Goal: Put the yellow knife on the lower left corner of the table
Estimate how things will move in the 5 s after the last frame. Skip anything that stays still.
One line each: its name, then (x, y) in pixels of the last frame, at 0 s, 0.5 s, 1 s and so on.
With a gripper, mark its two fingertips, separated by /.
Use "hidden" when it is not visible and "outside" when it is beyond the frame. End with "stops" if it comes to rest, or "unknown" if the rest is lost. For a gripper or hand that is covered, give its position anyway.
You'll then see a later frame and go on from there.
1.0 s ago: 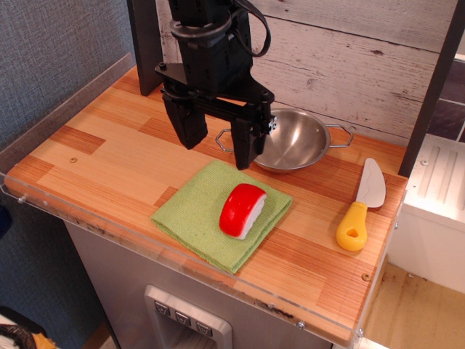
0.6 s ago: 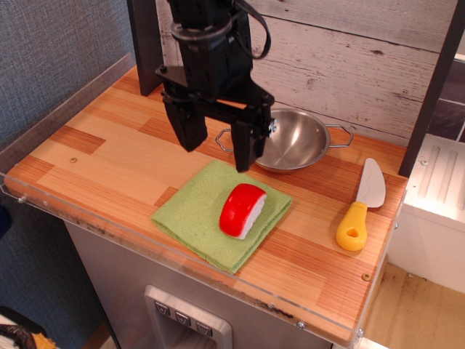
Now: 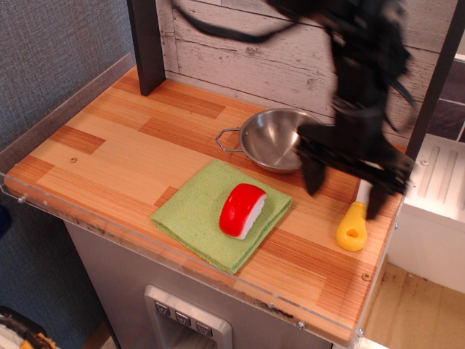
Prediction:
yellow-handled toy knife: (361, 207) (362, 207) (364, 208) (365, 208) (365, 208) (364, 208) (363, 207) (347, 183) (270, 104) (169, 102) (114, 123)
black robot gripper: (312, 194)/(371, 219) (340, 220)/(397, 245) (348, 208)/(404, 235) (332, 195)/(388, 222) (315, 196)/(371, 221) (323, 214)/(377, 238) (330, 228)/(371, 247) (316, 203)/(350, 220) (233, 122)/(267, 136) (135, 118)/(159, 130) (82, 135)/(100, 146)

